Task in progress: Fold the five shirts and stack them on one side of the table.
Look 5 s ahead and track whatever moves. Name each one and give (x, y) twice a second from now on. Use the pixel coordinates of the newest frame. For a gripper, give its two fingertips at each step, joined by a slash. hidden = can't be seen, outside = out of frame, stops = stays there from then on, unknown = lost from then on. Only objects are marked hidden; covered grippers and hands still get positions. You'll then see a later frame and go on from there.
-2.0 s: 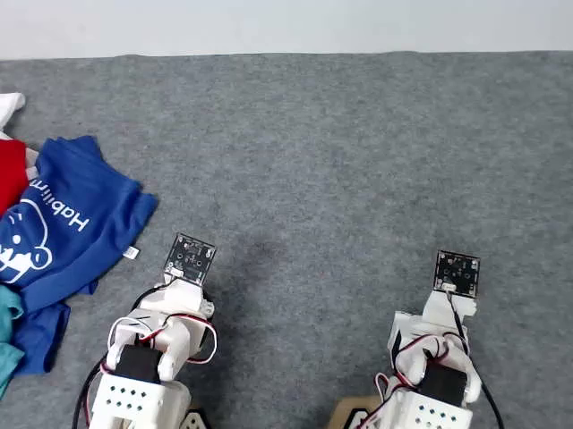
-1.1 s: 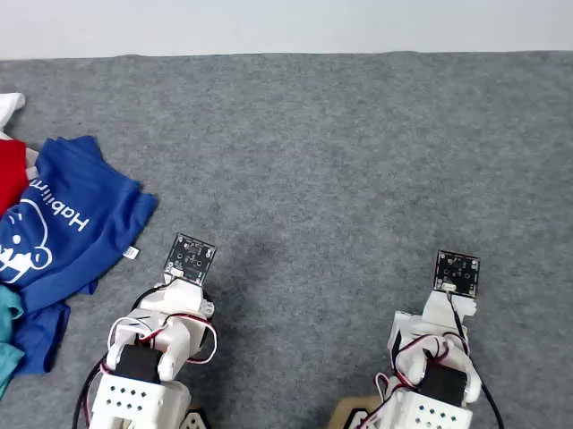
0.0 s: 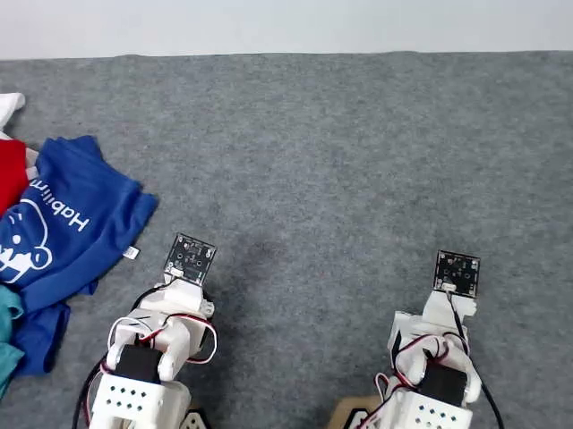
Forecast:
blue T-shirt with bear print: (61, 246) (61, 246) (61, 246) (61, 246) (61, 246) (61, 246) (61, 246) (61, 246) (67, 243) (89, 228) (111, 213)
left gripper: (186, 306)/(195, 309) (195, 307)/(204, 310) (220, 309)/(228, 315) (217, 241)/(224, 244) (175, 208)/(183, 213) (106, 199)/(117, 207) (66, 196)/(90, 215) (89, 202)/(116, 228) (128, 206)/(141, 221) (171, 163)/(181, 174) (214, 121)/(221, 127)

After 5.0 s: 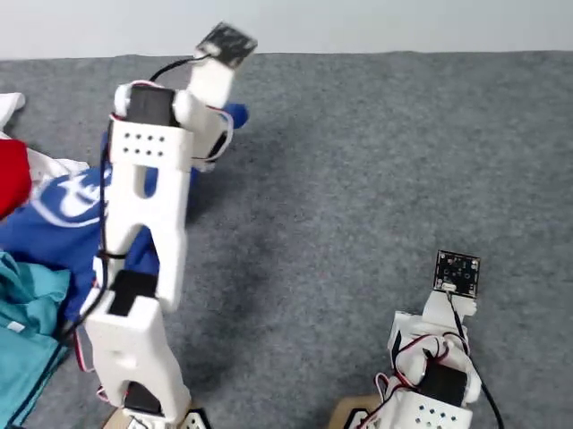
blue T-shirt with bear print: (111, 213) (159, 209) (207, 205) (254, 201) (252, 209) (249, 217) stops
left gripper: (214, 121)/(221, 127) (218, 116)/(226, 122) (222, 111)/(230, 116) (227, 105)/(235, 111) (202, 133)/(210, 137) (177, 160)/(185, 164) (159, 180)/(167, 183) (159, 189)/(167, 192) stops
right gripper: (427, 324)/(436, 325) (424, 323)/(433, 324) (421, 322)/(430, 323) (418, 321)/(427, 322) (405, 286)/(417, 285) (393, 251)/(406, 248) (348, 216)/(368, 209) (315, 193)/(339, 184) (301, 193)/(322, 183) (305, 190)/(313, 187) (305, 167)/(313, 164)

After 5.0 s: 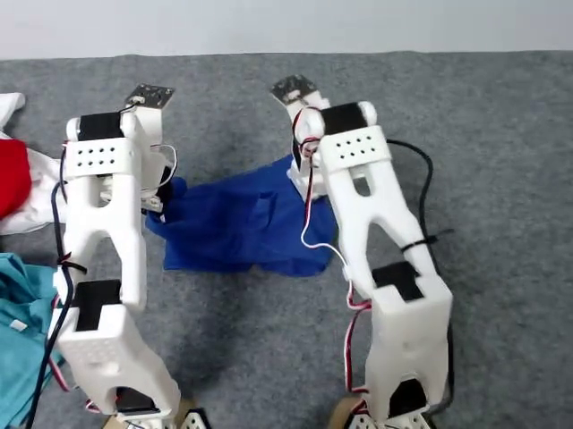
blue T-shirt with bear print: (249, 219) (258, 221) (260, 224) (260, 221) (262, 204) (269, 189) (282, 203) (292, 222) (300, 241) stops
left gripper: (159, 190)/(167, 194) (172, 193)/(180, 196) (177, 212)/(185, 215) (175, 200)/(183, 204) (159, 165)/(168, 169) (136, 140)/(147, 145) (121, 142)/(138, 147) (153, 174)/(168, 180) (204, 212)/(216, 218) (207, 191)/(230, 200) (210, 171)/(245, 182)
right gripper: (305, 167)/(313, 164) (327, 173)/(335, 170) (331, 190)/(339, 187) (334, 182)/(342, 179) (363, 152)/(372, 148) (413, 126)/(425, 123) (444, 122)/(460, 119) (445, 137)/(459, 134) (431, 162)/(441, 161) (444, 182)/(453, 181) (456, 202)/(465, 202)

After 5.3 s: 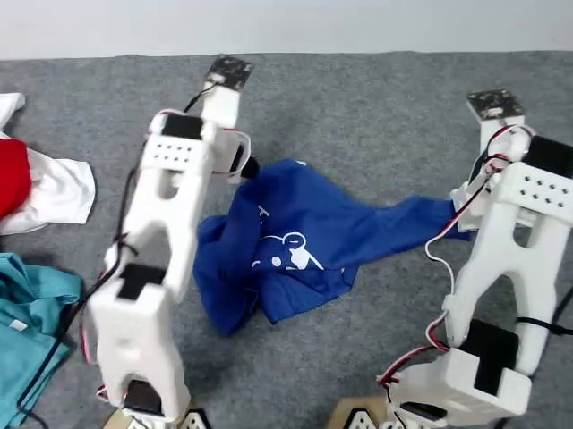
blue T-shirt with bear print: (300, 241) (300, 243) (300, 244) (300, 245) (300, 245) (299, 239) (293, 216) (287, 184) (304, 179) (319, 192) (332, 209)
left gripper: (212, 158)/(253, 171) (230, 169)/(269, 182) (249, 179)/(284, 193) (262, 187)/(290, 199) (268, 191)/(282, 198) (271, 170)/(279, 174) (258, 103)/(268, 108) (173, 23)/(189, 28) (118, 2)/(143, 8) (90, 29)/(120, 37) (66, 66)/(100, 74)
right gripper: (464, 214)/(473, 214) (464, 215)/(473, 215) (464, 216)/(473, 216) (464, 216)/(473, 216) (464, 216)/(473, 216) (463, 218)/(472, 218) (447, 203)/(457, 202) (453, 186)/(466, 182) (521, 163)/(540, 156) (549, 163)/(563, 157) (564, 170)/(569, 165)

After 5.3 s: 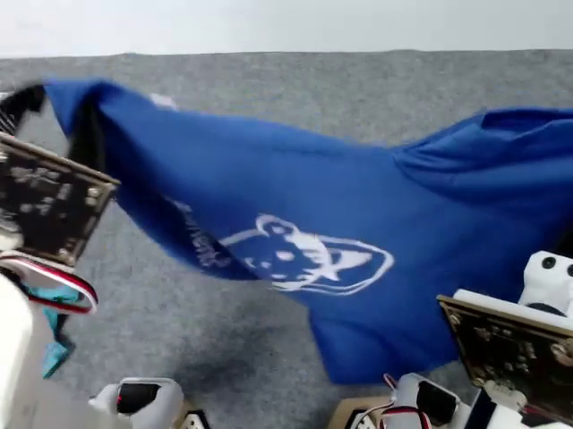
blue T-shirt with bear print: (340, 219) (331, 245) (322, 271) (324, 284) (335, 288) (345, 292) (349, 293) (349, 293) (349, 293) (348, 284) (346, 273)
left gripper: (51, 88)/(88, 97) (33, 140)/(67, 147) (14, 193)/(46, 197) (38, 216)/(69, 220) (90, 220)/(122, 225) (142, 223)/(175, 230) (218, 198)/(249, 210) (271, 197)/(299, 214) (290, 212)/(315, 230) (291, 189)/(311, 203) (290, 155)/(303, 164)
right gripper: (571, 173)/(571, 170) (571, 188)/(571, 185) (571, 202)/(571, 200) (546, 204)/(548, 201) (500, 197)/(507, 194) (455, 190)/(466, 186) (444, 196)/(463, 191) (443, 216)/(477, 205) (442, 220)/(482, 208) (443, 212)/(474, 203) (444, 202)/(464, 196)

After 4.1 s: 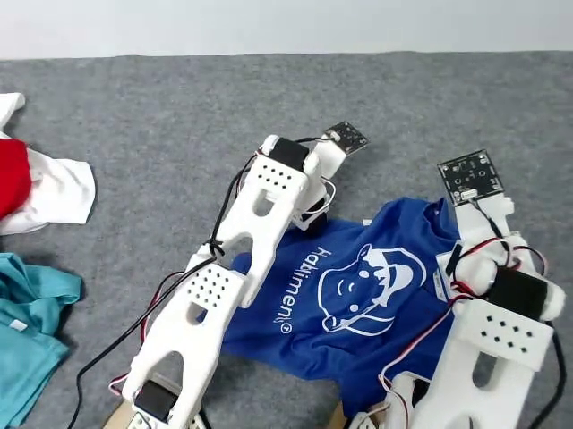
blue T-shirt with bear print: (349, 293) (347, 282) (345, 271) (336, 261) (323, 253) (309, 244) (309, 248) (303, 230) (300, 241) (353, 250) (345, 250)
left gripper: (292, 215)/(317, 233) (291, 182)/(309, 195) (290, 148)/(301, 157) (243, 120)/(253, 129) (167, 95)/(179, 109) (90, 70)/(104, 89) (62, 88)/(76, 116) (49, 106)/(63, 131) (47, 155)/(63, 173) (99, 195)/(114, 206) (80, 197)/(95, 212)
right gripper: (442, 220)/(483, 208) (443, 210)/(472, 202) (445, 200)/(462, 195) (475, 201)/(484, 199) (524, 210)/(529, 211) (571, 219)/(571, 223) (571, 205)/(571, 211) (571, 154)/(571, 159) (571, 170)/(571, 171) (571, 150)/(571, 154) (571, 154)/(571, 159)

